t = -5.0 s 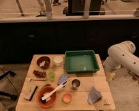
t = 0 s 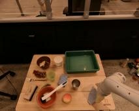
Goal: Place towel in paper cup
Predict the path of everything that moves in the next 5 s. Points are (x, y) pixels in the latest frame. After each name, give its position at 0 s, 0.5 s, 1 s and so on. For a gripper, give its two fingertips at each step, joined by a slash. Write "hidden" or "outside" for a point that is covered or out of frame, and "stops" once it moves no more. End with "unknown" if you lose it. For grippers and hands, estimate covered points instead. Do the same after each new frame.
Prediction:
blue-gray towel: (93, 96) (92, 95) (90, 95) (88, 95) (87, 94) (85, 94) (83, 93) (82, 93) (80, 93) (79, 92) (77, 92)
robot's right gripper: (97, 101)/(96, 84) (95, 102)/(94, 86) (94, 103)/(94, 89) (94, 105)/(94, 90) (94, 102)/(94, 95) (94, 98)/(94, 96) (93, 97)/(93, 95) (90, 95)/(90, 93) (87, 93)/(87, 91) (83, 91)/(83, 89) (80, 89)/(80, 87)

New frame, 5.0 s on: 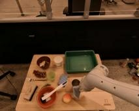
blue-gray towel: (77, 92) (74, 90) (71, 89) (68, 88) (65, 86) (62, 85) (59, 83) (56, 82) (54, 80) (55, 78) (60, 74)
robot's right gripper: (80, 89)/(80, 87) (76, 87)/(76, 85) (73, 85)/(72, 83) (70, 84)/(69, 82) (66, 82)/(66, 80) (63, 80)/(63, 78) (60, 78)/(60, 76) (58, 77)/(58, 75) (56, 77)/(55, 75) (57, 75)/(56, 73) (62, 70)/(61, 69)

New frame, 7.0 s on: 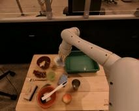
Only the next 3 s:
blue-gray towel: (61, 62) (58, 62) (58, 62) (56, 61) stops
robot's right gripper: (62, 59)/(61, 58) (60, 59)/(59, 59) (58, 59)/(57, 58) (56, 58)/(55, 57) stops

